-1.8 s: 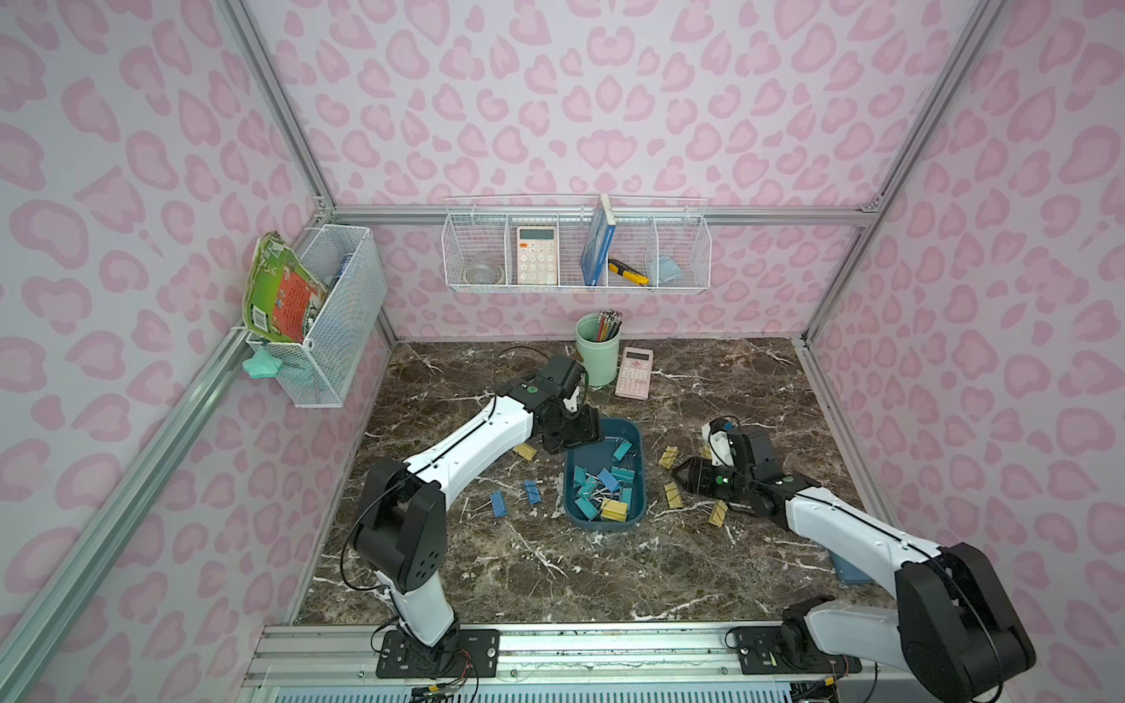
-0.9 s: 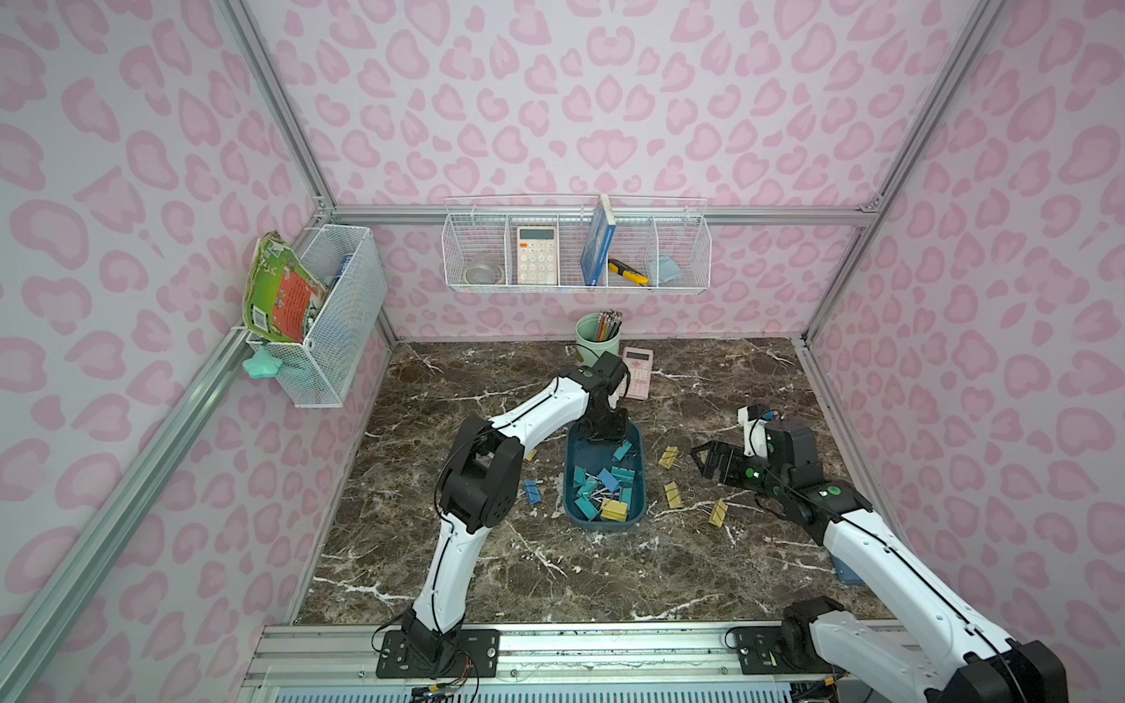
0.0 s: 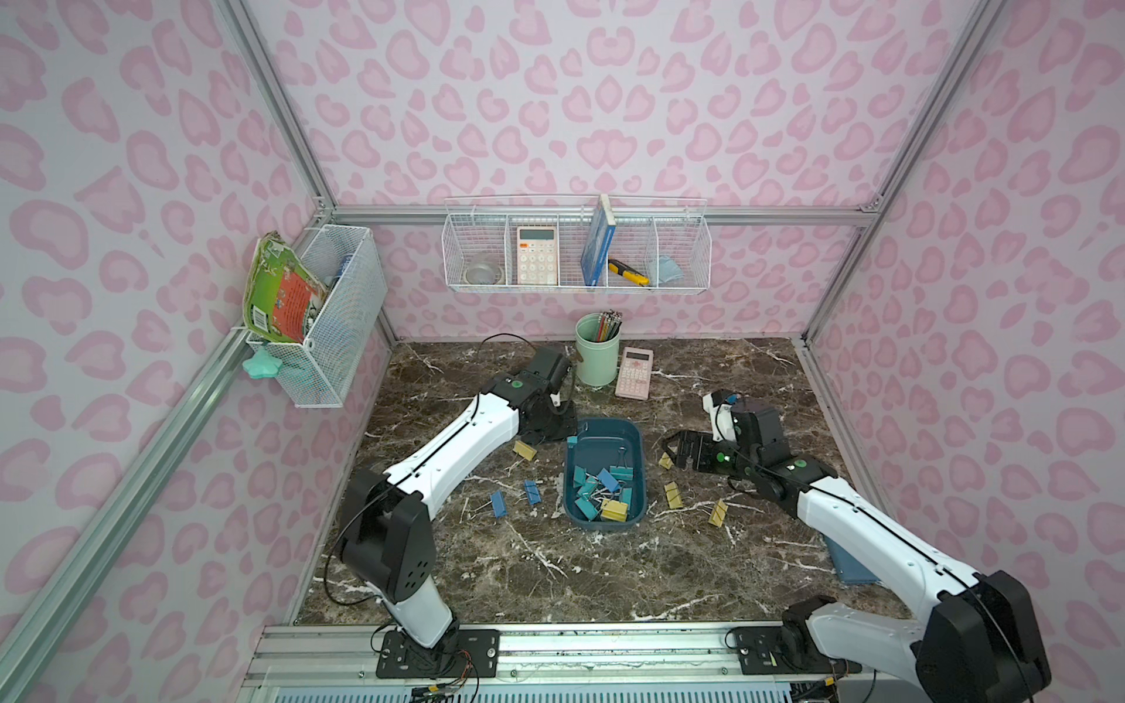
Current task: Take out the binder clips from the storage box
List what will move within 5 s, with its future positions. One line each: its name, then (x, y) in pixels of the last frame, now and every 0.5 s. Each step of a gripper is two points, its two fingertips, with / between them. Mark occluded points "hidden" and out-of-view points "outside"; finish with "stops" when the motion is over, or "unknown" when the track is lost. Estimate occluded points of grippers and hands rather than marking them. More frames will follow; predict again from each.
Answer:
teal binder clip: (571, 439) (471, 469) (471, 473) stops
teal binder clip: (622, 473) (622, 473) (622, 473) (622, 473) (622, 473) (622, 473) (622, 473) (622, 468) (629, 447) (697, 460) (746, 484)
robot's left gripper: (567, 430)/(568, 430) (471, 458)/(472, 458) (472, 464)/(472, 463) (465, 466)/(490, 455) (460, 453)/(489, 436) (454, 462)/(481, 443) (453, 468)/(481, 450) (452, 467)/(481, 450) (453, 461)/(491, 438) (483, 443)/(523, 420) (505, 440)/(546, 419)
robot's right gripper: (663, 444)/(698, 448) (638, 437)/(673, 438) (637, 441)/(674, 440) (611, 457)/(649, 451) (608, 460)/(629, 457) (612, 457)/(617, 456) (613, 458)/(620, 458) (611, 457)/(613, 457) (618, 425)/(619, 425) (723, 453)/(725, 453) (740, 465)/(741, 465)

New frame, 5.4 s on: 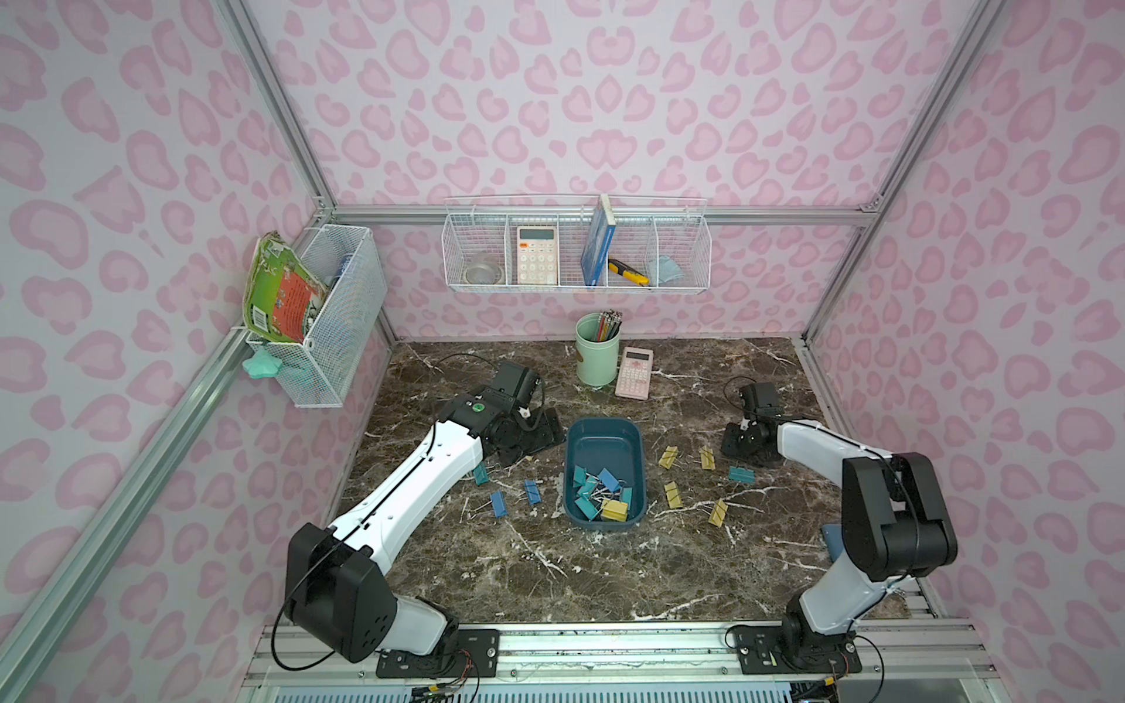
teal binder clip: (591, 483) (591, 483) hidden hidden (589, 487) (490, 501) (447, 527) (463, 538) (481, 544) stops
robot's left gripper: (532, 448)/(565, 432) (583, 468)/(595, 465) (608, 500)/(619, 500) (610, 499)/(611, 499) (597, 471)/(598, 471) (496, 476)/(497, 476) (436, 510)/(437, 510) (462, 524)/(463, 523) (479, 528)/(498, 521) (499, 496)/(539, 482) (505, 466)/(550, 448)
robot's right gripper: (726, 448)/(742, 453) (687, 428)/(726, 433) (687, 434)/(729, 439) (688, 435)/(730, 440) (684, 432)/(726, 437) (654, 429)/(695, 429) (650, 427)/(691, 427) (651, 428)/(692, 428) (651, 429)/(692, 429) (644, 432)/(684, 430) (601, 466)/(626, 455)

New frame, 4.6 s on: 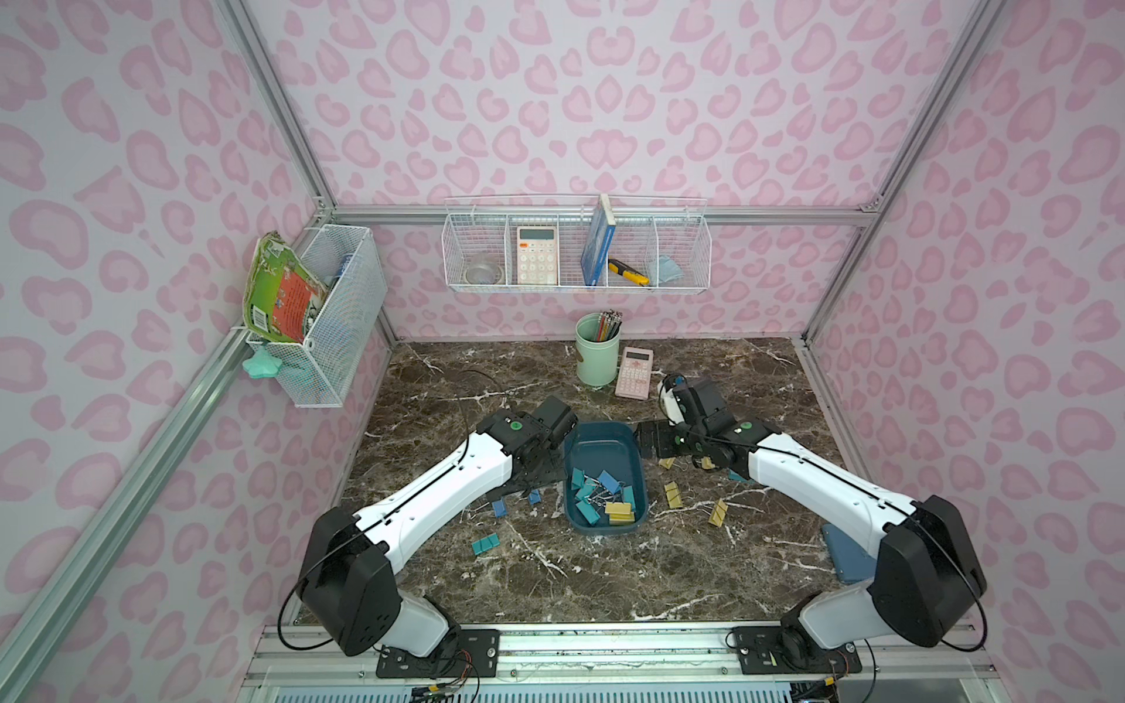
blue binder clip: (608, 482) (608, 482) hidden hidden hidden (615, 467) (635, 455) (656, 444) (674, 435) (689, 429) (701, 424)
robot's left gripper: (505, 486)/(550, 470) (503, 468)/(548, 449) (496, 475)/(542, 455) (495, 476)/(541, 456) (494, 477)/(540, 457) (495, 476)/(540, 456) (498, 472)/(543, 452) (502, 471)/(546, 452) (513, 470)/(555, 451) (491, 472)/(536, 448) (477, 479)/(522, 454)
robot's right gripper: (633, 438)/(673, 433) (600, 471)/(623, 460) (600, 487)/(621, 473) (600, 488)/(617, 476) (605, 487)/(614, 480) (626, 439)/(637, 434) (709, 423)/(723, 424) (694, 409)/(713, 410) (622, 440)/(645, 431) (587, 484)/(599, 474) (585, 488)/(589, 485)

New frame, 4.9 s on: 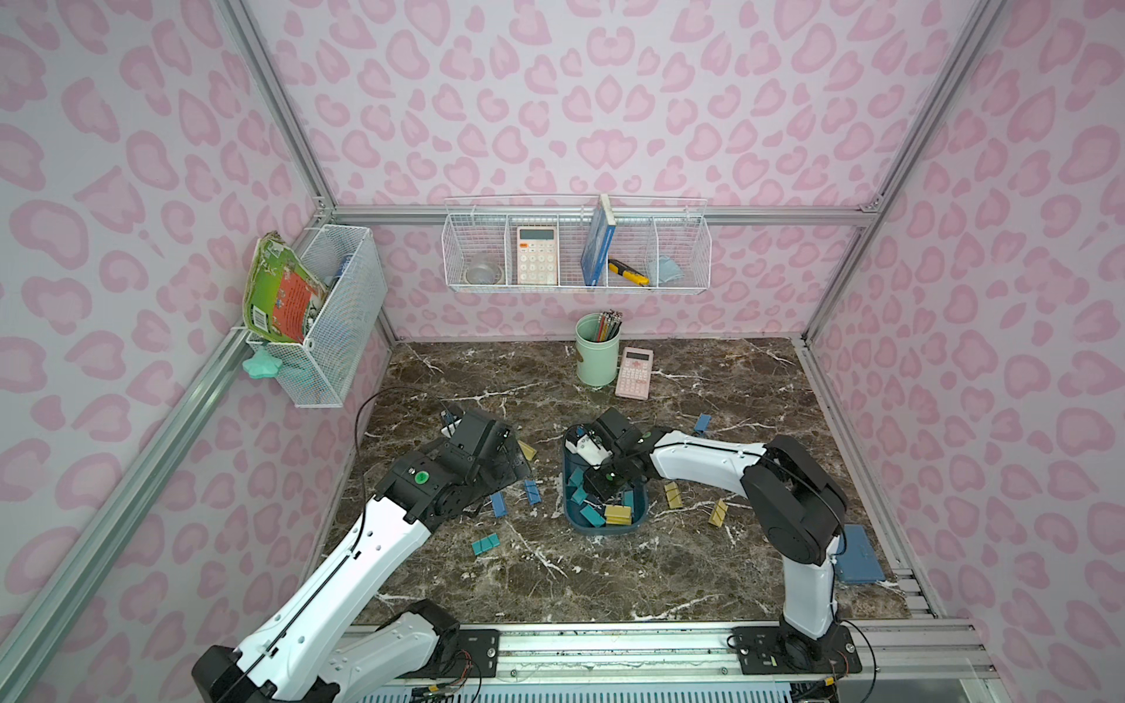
teal binder clip: (578, 476) hidden hidden hidden hidden hidden (729, 415) (729, 415) (729, 415) hidden hidden
yellow binder clip: (617, 510) (616, 510) (616, 510) (615, 510) (615, 510) (615, 510) (615, 510) (615, 508) (613, 499) (562, 490) (528, 519)
robot's left gripper: (477, 479)/(522, 454) (478, 478)/(523, 454) (490, 468)/(535, 445) (494, 467)/(538, 444) (517, 471)/(555, 453) (588, 469)/(601, 466) (612, 487)/(619, 487) (616, 498)/(620, 498) (613, 486)/(614, 486) (552, 472)/(553, 472) (514, 526)/(515, 526)
robot's right gripper: (584, 490)/(591, 483) (590, 479)/(591, 478) (667, 423)/(668, 422) (727, 422)/(728, 422) (721, 416)/(739, 420) (716, 414)/(758, 424) (718, 430)/(760, 440) (718, 429)/(760, 439) (707, 430)/(748, 438) (651, 426)/(692, 424) (632, 424)/(672, 419)

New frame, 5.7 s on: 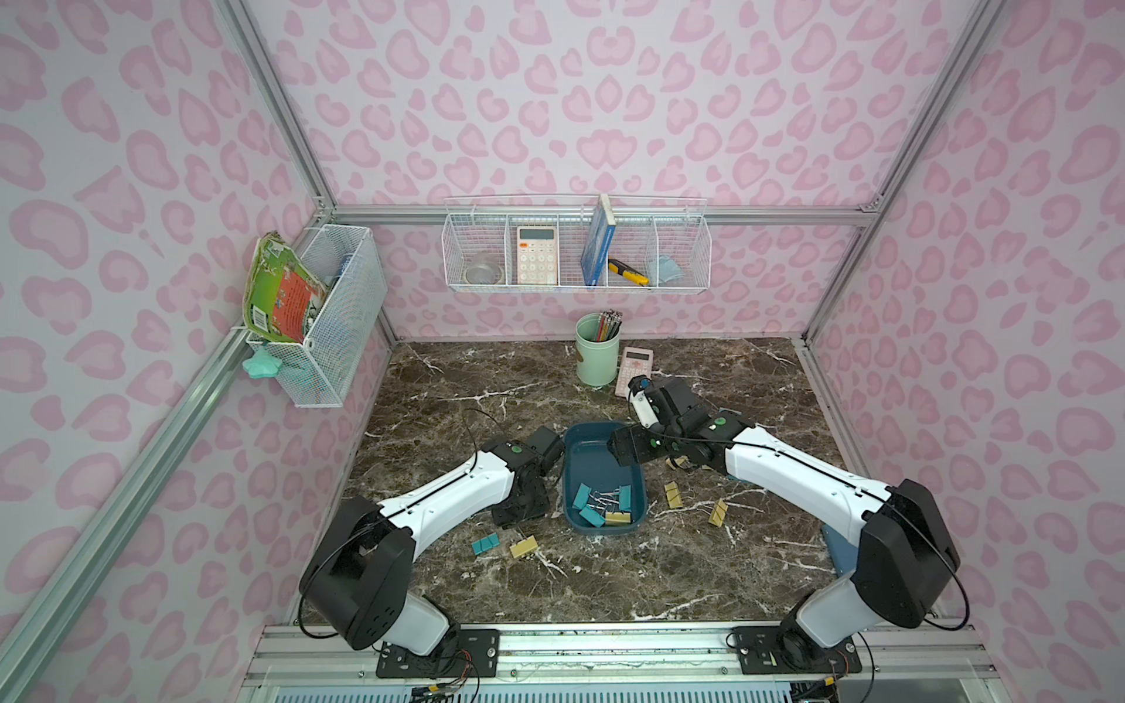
teal binder clip: (624, 499) (624, 499) (624, 499) (624, 499) hidden hidden hidden hidden hidden hidden (494, 425)
robot's left gripper: (519, 520)/(534, 515) (579, 471)/(589, 471) (610, 479)/(618, 482) (610, 490)/(618, 493) (610, 497)/(617, 499) (609, 489)/(610, 489) (578, 449)/(579, 449) (490, 455)/(491, 455) (491, 430)/(492, 429) (488, 439)/(501, 432) (478, 442)/(501, 427)
robot's right gripper: (609, 445)/(648, 433) (637, 458)/(678, 452) (681, 454)/(722, 458) (681, 457)/(723, 462) (680, 458)/(722, 462) (679, 457)/(720, 462) (652, 457)/(691, 456) (618, 454)/(656, 448) (613, 456)/(651, 449) (593, 472)/(632, 461) (604, 490)/(618, 487)

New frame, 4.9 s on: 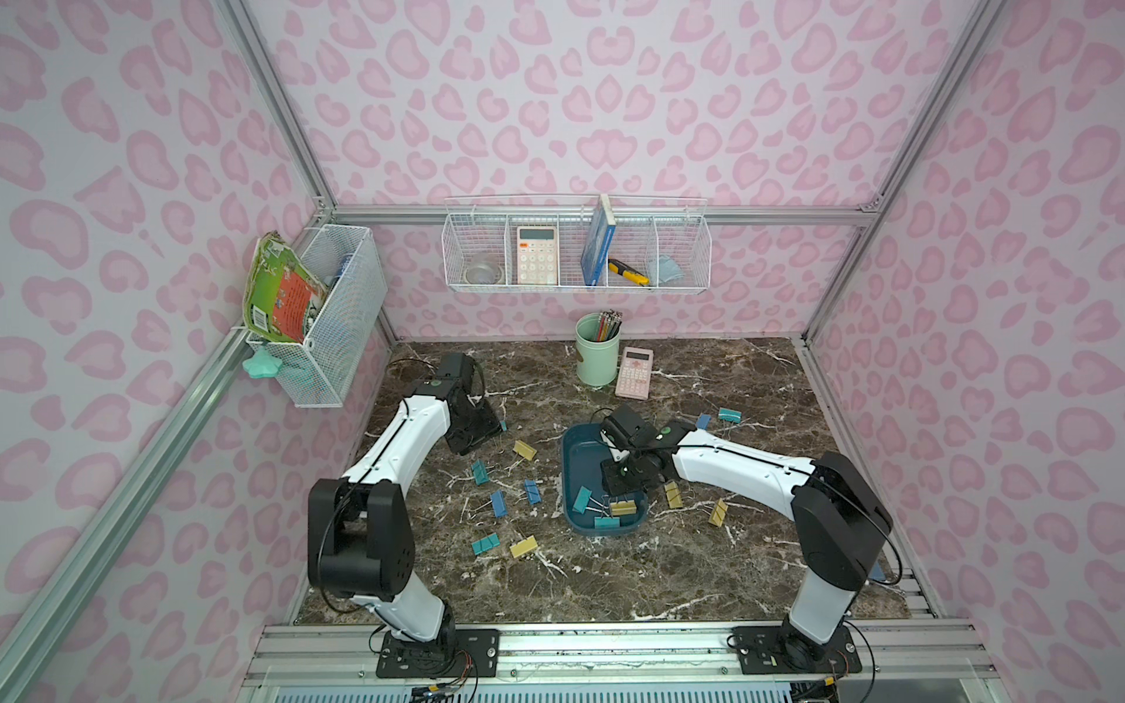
yellow binder clip: (622, 508) (622, 508) (625, 483) (637, 457) (667, 439) (672, 439) (672, 439) (672, 439) hidden hidden hidden
teal binder clip: (606, 522) (606, 522) (606, 522) (606, 522) (606, 522) (606, 522) (606, 522) (606, 522) (612, 508) (622, 483) (631, 464)
robot's left gripper: (482, 441)/(500, 429) (465, 446)/(501, 420) (462, 451)/(499, 425) (466, 445)/(504, 419) (477, 457)/(514, 430) (491, 472)/(529, 447) (486, 473)/(527, 448) (479, 470)/(521, 446) (479, 470)/(522, 447) (478, 469)/(521, 446) (495, 464)/(536, 443)
robot's right gripper: (603, 486)/(621, 482) (609, 496)/(619, 494) (610, 495)/(612, 494) (632, 437)/(633, 437) (662, 426)/(663, 426) (653, 420)/(669, 420) (604, 451)/(619, 442) (602, 497)/(613, 489) (606, 503)/(610, 500) (614, 460)/(615, 460) (674, 430)/(675, 429)

